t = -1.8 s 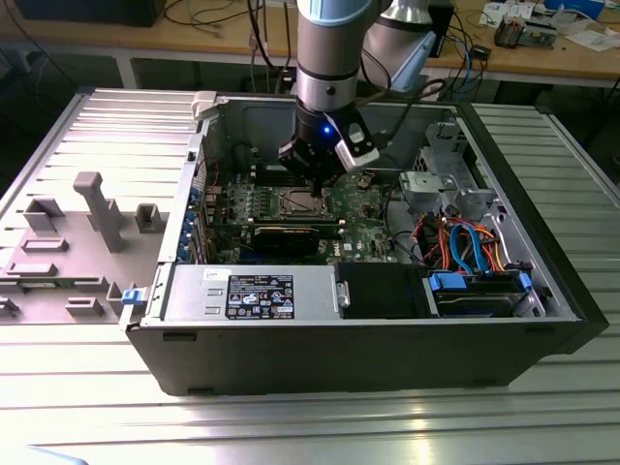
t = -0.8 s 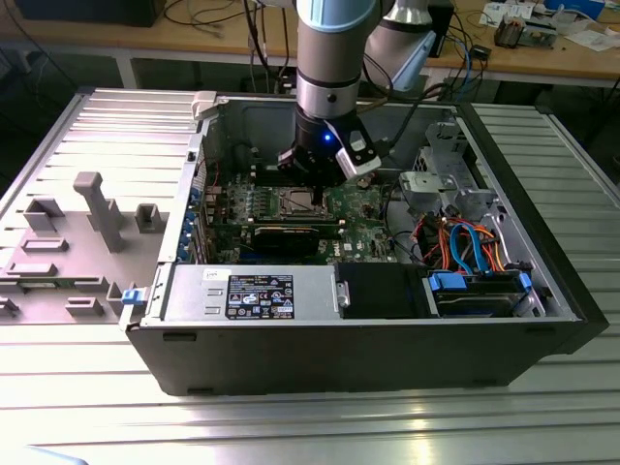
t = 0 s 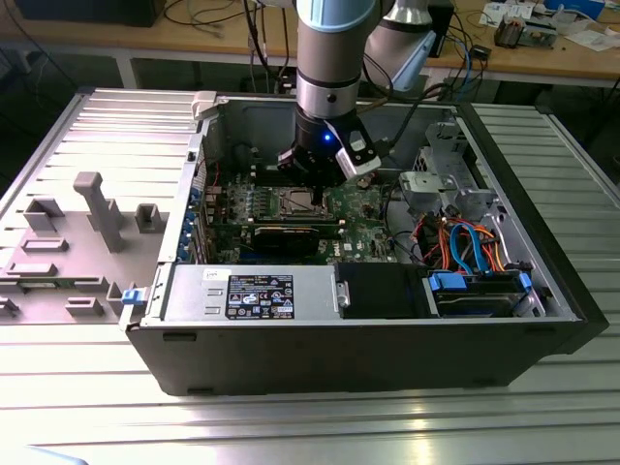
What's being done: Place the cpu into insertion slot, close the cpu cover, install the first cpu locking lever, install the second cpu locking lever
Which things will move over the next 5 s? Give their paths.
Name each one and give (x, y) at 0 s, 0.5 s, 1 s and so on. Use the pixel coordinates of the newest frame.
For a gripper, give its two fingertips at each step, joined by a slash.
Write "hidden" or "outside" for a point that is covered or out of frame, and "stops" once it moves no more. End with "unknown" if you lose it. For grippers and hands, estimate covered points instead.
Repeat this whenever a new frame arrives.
gripper: (316, 201)/(316, 201) (316, 201)/(316, 201) (316, 204)/(316, 204) (312, 205)/(312, 205) (309, 207)/(308, 207) (308, 210)/(307, 210) (301, 209)/(301, 209) (293, 209)/(292, 209) (288, 210)/(287, 210) stops

